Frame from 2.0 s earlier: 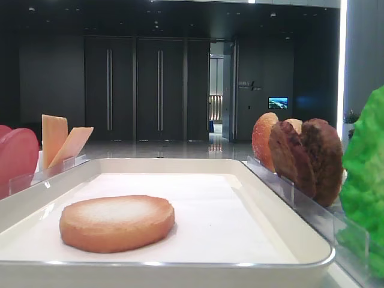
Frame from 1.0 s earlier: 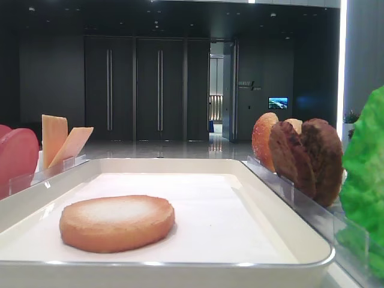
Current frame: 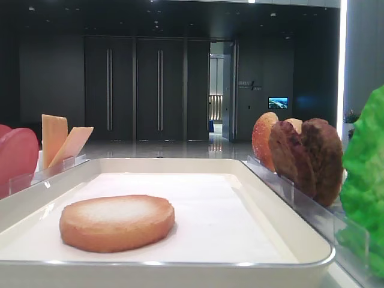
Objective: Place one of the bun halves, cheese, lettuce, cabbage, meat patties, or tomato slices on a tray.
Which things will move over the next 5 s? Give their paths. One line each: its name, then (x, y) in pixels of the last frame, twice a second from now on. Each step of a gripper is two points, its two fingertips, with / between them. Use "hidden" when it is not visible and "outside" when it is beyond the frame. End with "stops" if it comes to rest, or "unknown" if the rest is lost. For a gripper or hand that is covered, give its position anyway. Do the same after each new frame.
green lettuce leaf: (380, 171) (380, 171) (380, 171) (380, 171) (380, 171) (380, 171) (380, 171) (380, 171) (379, 170) (378, 169) (369, 135)
robot's right gripper: outside outside outside outside (355, 49)/outside (359, 84)/outside (368, 86)/outside (379, 103)/outside (379, 102)/outside outside outside

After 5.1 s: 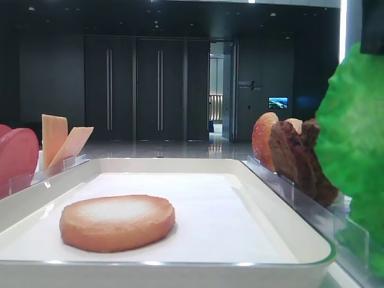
green lettuce leaf: (366, 125) (316, 56) (203, 64) (90, 72) (57, 92) (69, 119) (77, 141) (84, 149) (89, 153) (93, 160) (97, 167)
robot's right gripper: (383, 52)/outside outside outside outside/(85, 4) (107, 53)/(109, 56) (99, 82)/(101, 85) (100, 97)/(102, 100) (110, 101)/(112, 104) (110, 101)/(112, 104) (112, 104)/(114, 107) (123, 118)/(125, 121)

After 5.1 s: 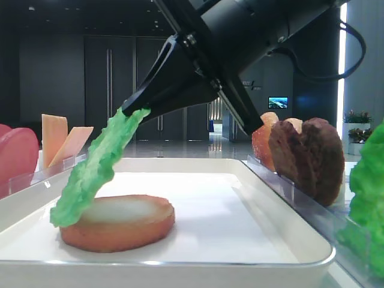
green lettuce leaf: (97, 168) (103, 177) (112, 191) (121, 208) stops
robot's right gripper: (124, 120)/(127, 122) (133, 129)/(135, 131) (140, 139)/(143, 141) (122, 121)/(168, 160) (159, 48)/(201, 86) (291, 37)/(331, 62) outside outside stops

